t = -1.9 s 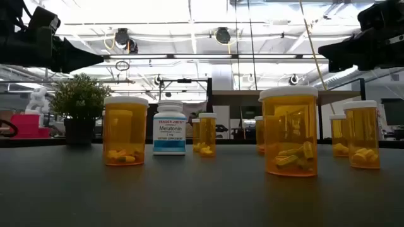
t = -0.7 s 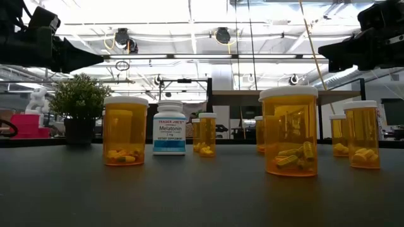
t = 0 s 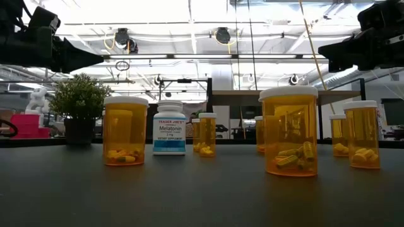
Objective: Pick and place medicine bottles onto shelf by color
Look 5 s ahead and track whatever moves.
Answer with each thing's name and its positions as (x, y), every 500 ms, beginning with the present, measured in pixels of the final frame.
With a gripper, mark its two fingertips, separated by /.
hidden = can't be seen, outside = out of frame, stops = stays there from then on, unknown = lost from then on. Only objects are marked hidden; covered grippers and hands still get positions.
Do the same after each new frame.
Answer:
left gripper: (103, 59)/(103, 61) (103, 59)/(103, 61) (103, 59)/(103, 61) (103, 59)/(103, 61) (103, 59)/(103, 61) (103, 59)/(103, 61) (103, 59)/(103, 61) (103, 59)/(103, 61) (103, 59)/(103, 61) (103, 58)/(103, 60) (98, 24)/(99, 26)
right gripper: (319, 49)/(318, 52) (319, 49)/(318, 52) (319, 49)/(318, 52) (319, 49)/(318, 52) (318, 44)/(318, 47) (316, 22)/(316, 24) (314, 0)/(314, 0) (296, 0)/(296, 1) (287, 0)/(287, 2) (285, 7)/(285, 10) (281, 4)/(281, 7)

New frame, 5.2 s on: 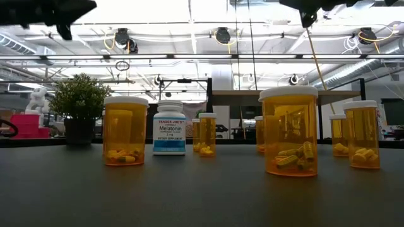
small amber pill bottle with white cap: (340, 136) (340, 136) (340, 136) (340, 136) (340, 136) (340, 136) (340, 136) (340, 136) (340, 136) (340, 136) (334, 126)
left gripper: (95, 3)/(96, 6) outside outside (160, 28)/(158, 32) (159, 32)/(157, 35) (158, 28)/(157, 31) stops
right gripper: (279, 0)/(279, 3) (274, 5)/(274, 8) (268, 20)/(268, 24) (261, 34)/(261, 40) (283, 24)/(280, 36) (328, 30)/(324, 28) (354, 53)/(349, 51) (347, 70)/(332, 76) (340, 110)/(325, 109) (345, 125)/(332, 123) (340, 116)/(328, 115)

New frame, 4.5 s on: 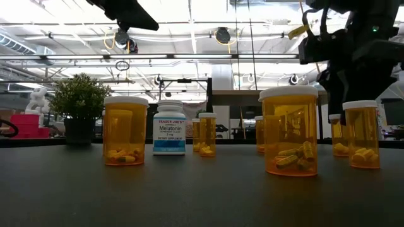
small amber pill bottle with white cap: (340, 136) (334, 126) (322, 109) (291, 63) (284, 38) (288, 48) (292, 57) (303, 60) (306, 75) (308, 87) (309, 89)
right gripper: (345, 125)/(332, 123) (340, 116)/(328, 115) (328, 100)/(319, 98) (297, 54)/(293, 52) (288, 31)/(284, 29) (292, 42)/(287, 40) (295, 52)/(289, 52) (307, 55)/(300, 55) (310, 71)/(302, 71) (313, 84)/(305, 84) (314, 86)/(306, 86)

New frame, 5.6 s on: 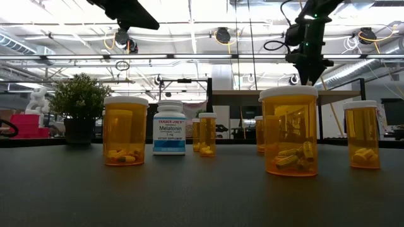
left gripper: (158, 25)/(157, 28) (158, 25)/(157, 28) (158, 25)/(157, 28) (158, 25)/(157, 28) (160, 27)/(159, 31) (162, 30)/(161, 33) (184, 43)/(184, 52) (202, 71)/(204, 78) (208, 97)/(210, 99) (212, 108)/(215, 108) (209, 117)/(214, 115)
right gripper: (314, 85)/(304, 85) (307, 70)/(298, 67) (300, 54)/(292, 49) (294, 38)/(286, 31) (281, 43)/(277, 45) (269, 47)/(268, 59) stops

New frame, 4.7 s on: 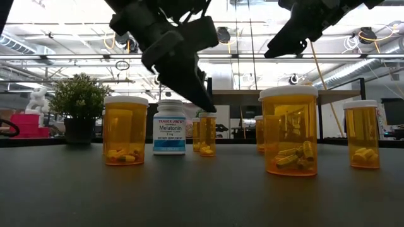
small amber pill bottle with white cap: (207, 135) (207, 135) (207, 135) (207, 135) (209, 129) (216, 113) (223, 96) (229, 84) (234, 79) (239, 75) (240, 73)
left gripper: (212, 112)/(216, 112) (207, 119)/(212, 116) (206, 120)/(212, 117) (205, 120)/(211, 117) (208, 115)/(213, 112) (216, 99)/(220, 97) (223, 84)/(226, 81) (229, 72)/(231, 69) (234, 67)/(235, 65) (241, 64)/(241, 62) (241, 63)/(241, 61)
right gripper: (268, 46)/(265, 57) (268, 46)/(265, 57) (268, 46)/(265, 57) (268, 46)/(265, 57) (266, 48)/(264, 59) (261, 56)/(260, 63) (256, 63)/(256, 68) (249, 70)/(251, 71) (238, 75)/(242, 74) (235, 72)/(241, 72) (236, 72)/(241, 72)

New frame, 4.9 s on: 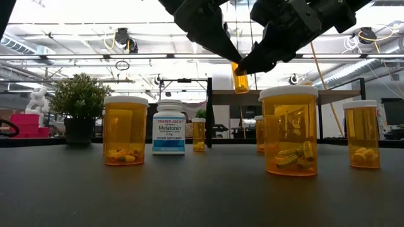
small amber pill bottle with white cap: (240, 74) (241, 72) (246, 65) (253, 33) stops
left gripper: (241, 63)/(241, 61) (241, 59)/(241, 60) (225, 47)/(228, 42) (240, 57)/(249, 50) (247, 53)/(259, 43) (248, 52)/(258, 44) stops
right gripper: (235, 72)/(241, 72) (236, 71)/(241, 71) (241, 64)/(246, 64) (251, 25)/(252, 35) stops

